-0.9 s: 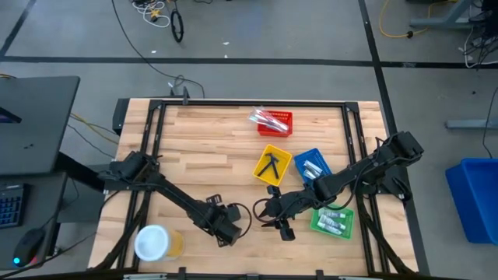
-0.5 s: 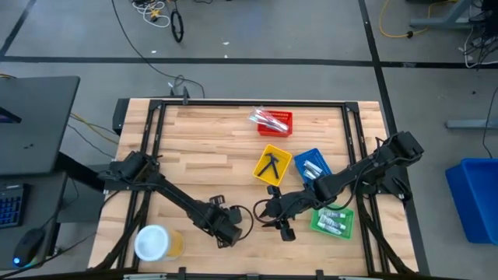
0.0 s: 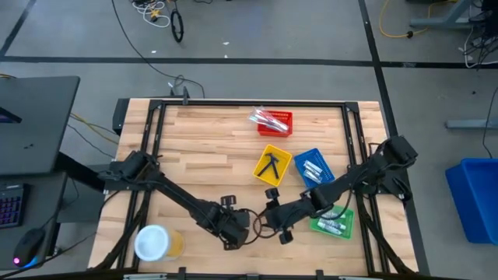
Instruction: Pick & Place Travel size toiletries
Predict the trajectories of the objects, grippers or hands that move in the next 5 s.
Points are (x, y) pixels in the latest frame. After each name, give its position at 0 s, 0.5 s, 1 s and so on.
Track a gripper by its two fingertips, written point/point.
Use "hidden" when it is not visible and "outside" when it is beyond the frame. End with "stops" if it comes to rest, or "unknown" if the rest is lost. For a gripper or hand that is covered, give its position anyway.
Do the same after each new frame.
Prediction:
small toothpaste tube: hidden hidden hidden hidden hidden hidden hidden (300, 220) (326, 216) stops
robot's left gripper: (239, 221)/(239, 223) (247, 215)/(247, 217) (249, 216)/(249, 218) (250, 217)/(250, 218) (250, 217)/(250, 218) (250, 217)/(251, 219) (250, 210)/(251, 217) (251, 208)/(252, 215) (251, 208)/(252, 215) (251, 208)/(252, 215) (239, 200)/(240, 207)
robot's right gripper: (262, 226)/(259, 217) (255, 221)/(252, 213) (254, 220)/(252, 214) (257, 218)/(255, 214) (256, 216)/(256, 216) (258, 218)/(258, 218) (265, 220)/(265, 220) (318, 215)/(318, 215) (335, 220)/(335, 220) (334, 216)/(335, 213) (326, 209)/(327, 206)

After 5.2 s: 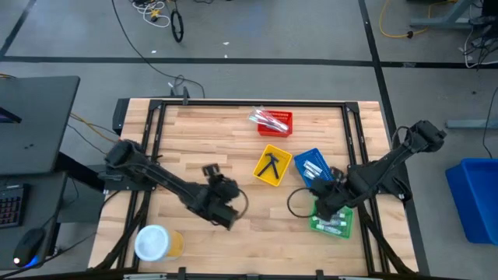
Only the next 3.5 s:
robot's left gripper: (228, 180)/(230, 187) (194, 149)/(197, 157) (188, 159)/(188, 167) (182, 155)/(181, 162) (191, 157)/(191, 164) (194, 153)/(195, 160) stops
robot's right gripper: (318, 198)/(319, 195) (302, 178)/(302, 174) (305, 165)/(304, 161) (315, 160)/(315, 157) (322, 168)/(321, 164) (311, 157)/(312, 154) stops

